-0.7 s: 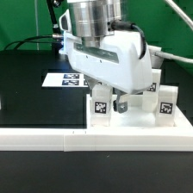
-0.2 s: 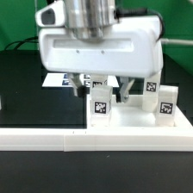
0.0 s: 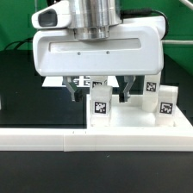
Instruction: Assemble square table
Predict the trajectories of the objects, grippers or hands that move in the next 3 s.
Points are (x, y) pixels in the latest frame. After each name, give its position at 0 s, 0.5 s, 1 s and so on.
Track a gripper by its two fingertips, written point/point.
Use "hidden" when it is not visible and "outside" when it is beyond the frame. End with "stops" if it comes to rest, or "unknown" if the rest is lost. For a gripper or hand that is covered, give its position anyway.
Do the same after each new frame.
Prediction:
white table leg with tags: (151, 90) (151, 90) (151, 90) (150, 87) (152, 86) (151, 90) (151, 90)
white table leg with tags: (99, 90) (99, 90) (99, 90) (97, 86) (99, 85) (99, 90) (99, 90)
gripper: (81, 101)/(119, 101) (89, 102)/(109, 103) (89, 101)/(99, 105) (92, 98)/(88, 104) (96, 97)/(87, 103) (99, 98)/(89, 104) (106, 87)/(96, 101)

